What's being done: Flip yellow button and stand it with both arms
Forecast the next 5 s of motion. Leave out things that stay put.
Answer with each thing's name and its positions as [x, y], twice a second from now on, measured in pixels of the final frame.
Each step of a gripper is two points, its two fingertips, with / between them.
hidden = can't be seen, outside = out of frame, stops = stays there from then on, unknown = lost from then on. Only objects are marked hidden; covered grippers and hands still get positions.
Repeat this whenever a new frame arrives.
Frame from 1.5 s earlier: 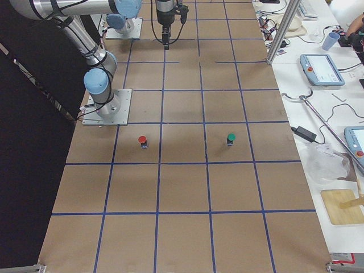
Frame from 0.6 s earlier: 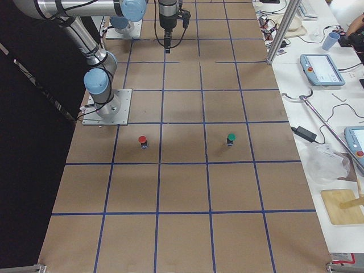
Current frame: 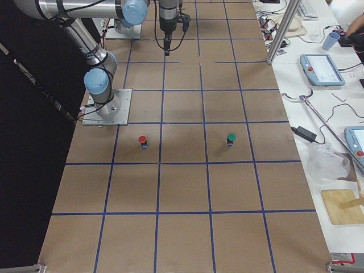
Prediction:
robot's left gripper: outside outside outside/[182, 0] outside/[179, 3] outside/[179, 3] [180, 0]/[180, 2] outside outside outside outside outside
robot's right gripper: [169, 44]/[167, 55] [169, 43]/[168, 55] [169, 43]/[167, 54] [169, 43]/[167, 55] [169, 43]/[167, 55] [168, 43]/[166, 54] [169, 43]/[167, 54] [172, 36]/[166, 49] [179, 21]/[165, 30] [189, 13]/[173, 18] [201, 1]/[183, 3]

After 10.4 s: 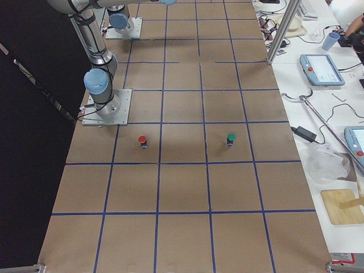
yellow push button: hidden hidden hidden hidden hidden [201, 23] [190, 48] [187, 81] [187, 109] [186, 119] [186, 129]
robot's right gripper: outside outside outside outside outside [211, 9]/[203, 12] [192, 45]/[187, 50] [190, 72]/[188, 78] [188, 105]/[188, 112] [189, 122]/[189, 128] [188, 130]/[188, 137]

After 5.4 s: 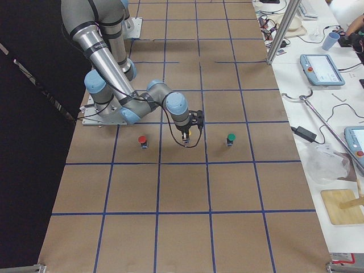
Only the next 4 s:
robot's right gripper: [187, 131]/[187, 138] [186, 132]/[187, 138] [186, 132]/[187, 140] [184, 128]/[183, 143] [186, 100]/[184, 115] [192, 63]/[190, 76] [187, 42]/[187, 54] stops

